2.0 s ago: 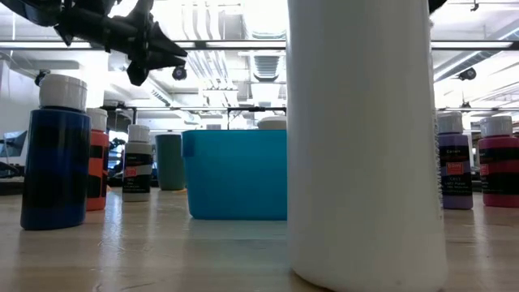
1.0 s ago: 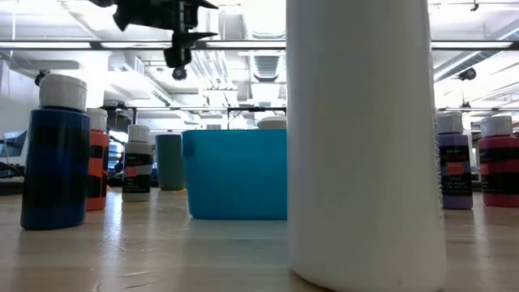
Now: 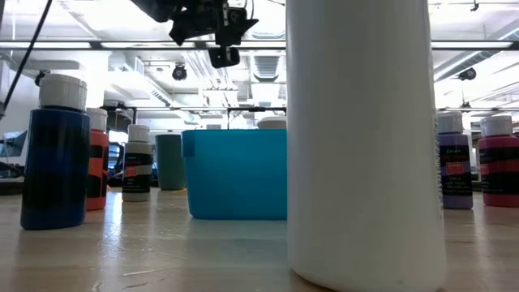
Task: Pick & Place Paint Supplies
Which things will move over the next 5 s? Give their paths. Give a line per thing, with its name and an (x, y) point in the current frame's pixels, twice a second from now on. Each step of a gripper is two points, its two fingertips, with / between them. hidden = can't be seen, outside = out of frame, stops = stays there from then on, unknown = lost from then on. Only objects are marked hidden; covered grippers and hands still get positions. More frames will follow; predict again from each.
thin dark paintbrush: (282, 4) (281, 5) (274, 3) (268, 13) (268, 11) (268, 10) (254, 19) (232, 33) (210, 48) (191, 71) (177, 94)
robot's left gripper: (257, 19)/outside (267, 20)/outside (270, 18)/outside (273, 13)/outside (273, 6)/(273, 4) (274, 6)/(274, 5) (267, 10)/(267, 9) (245, 20)/(245, 19) (221, 37)/(221, 37) (197, 61)/(198, 60) (184, 82)/(185, 82)
robot's right gripper: (291, 20)/(291, 20) (285, 20)/(285, 20) (276, 20)/(276, 20) (274, 33)/(274, 33) (274, 29)/(274, 29) (274, 29)/(273, 24) outside outside (354, 22)/(356, 19) (356, 32)/(358, 30) (357, 40)/(359, 38)

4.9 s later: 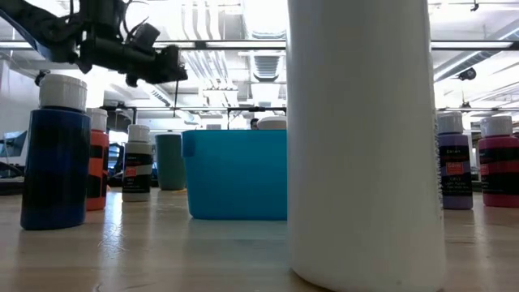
thin dark paintbrush: (177, 91) (177, 107) (177, 123) hidden hidden hidden hidden hidden hidden hidden hidden
robot's left gripper: (187, 78)/(187, 78) (181, 97)/(182, 97) (187, 112)/(187, 112) (183, 123)/(184, 123) (184, 128)/(184, 128) (183, 132)/(183, 132) (183, 133)/(184, 132) (189, 128)/(192, 127) (190, 103)/(196, 100) (182, 29)/(183, 22) (170, 9)/(171, 1)
robot's right gripper: (357, 38)/(359, 36) (355, 43)/(358, 40) (352, 45)/(357, 42) (353, 55)/(357, 52) stops

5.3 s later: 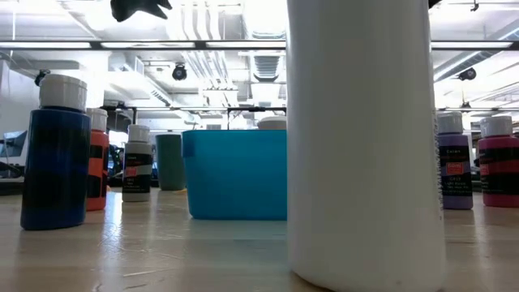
robot's left gripper: (168, 20)/(172, 12) (186, 38)/(192, 30) (196, 62)/(203, 55) (194, 83)/(201, 79) (179, 133)/(185, 133) (184, 158)/(192, 157) (188, 164)/(195, 163) (186, 183)/(192, 183) (185, 192)/(191, 193) stops
robot's right gripper: (352, 53)/(356, 51) (352, 53)/(356, 51) (351, 54)/(357, 52) (353, 59)/(358, 56) (353, 59)/(358, 57) (353, 59)/(358, 57) (353, 60)/(358, 56) (353, 59)/(358, 56) (353, 61)/(359, 58) (354, 66)/(359, 62) (354, 66)/(358, 63)

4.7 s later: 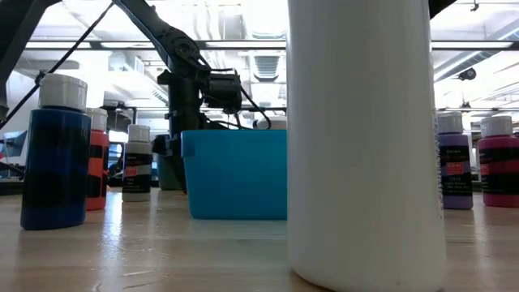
paintbrush with orange bristles: (186, 191) hidden hidden (218, 86) (241, 57) (241, 57) stops
robot's left gripper: (188, 192)/(188, 192) (184, 184)/(184, 184) (198, 130)/(199, 130) (211, 72)/(211, 72) (228, 52)/(228, 52) (228, 51)/(228, 51) (229, 50)/(229, 50) stops
robot's right gripper: (354, 66)/(359, 62) (354, 66)/(358, 63) (355, 65)/(358, 63) (319, 46)/(318, 41) (274, 69)/(272, 56) (266, 64)/(263, 46) (262, 66)/(258, 47) (259, 62)/(256, 43) (257, 65)/(255, 49) (249, 80)/(247, 66) (251, 77)/(250, 68)

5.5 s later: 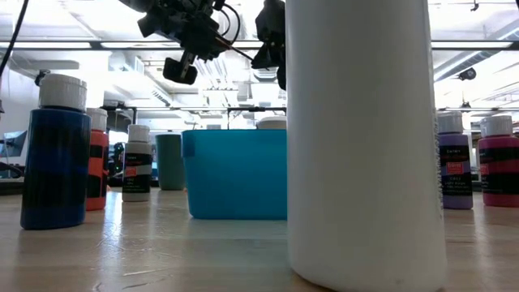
paintbrush with orange bristles: (243, 54) (247, 52) hidden hidden (284, 14) (281, 11) (280, 11) (280, 10) (276, 9) (260, 16) (233, 35)
robot's left gripper: (228, 46)/(229, 46) (229, 54)/(234, 38) (237, 60)/(239, 36) (273, 11)/outside outside outside outside outside outside outside outside
robot's right gripper: (254, 74)/(254, 74) (258, 73)/(258, 73) (284, 42)/(284, 42) (282, 29)/(282, 29) (277, 23)/(277, 23) (272, 24)/(272, 24) (273, 25)/(273, 25) (273, 25)/(273, 25) (278, 13)/(278, 17) (302, 28)/(303, 35) (327, 38)/(329, 43)

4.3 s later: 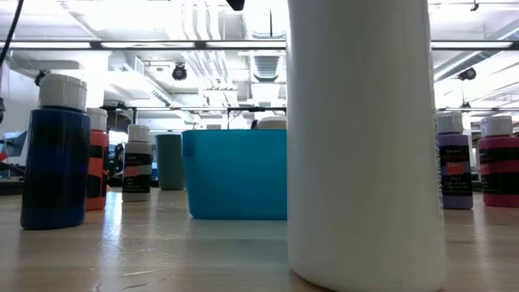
paintbrush with orange bristles: (271, 9) (244, 28) (216, 47) (191, 70) (179, 97) (174, 111) (178, 130) hidden hidden hidden hidden
robot's left gripper: outside outside (226, 6)/(226, 5) (200, 43)/(201, 43) (189, 71)/(190, 71) (183, 87)/(184, 87) (188, 107)/(188, 107) (190, 124)/(190, 123) (187, 132)/(188, 132) stops
robot's right gripper: (293, 15)/(293, 23) (317, 35)/(319, 41) (337, 38)/(339, 41) (346, 48)/(349, 50) (344, 46)/(346, 47) (341, 47)/(345, 49) stops

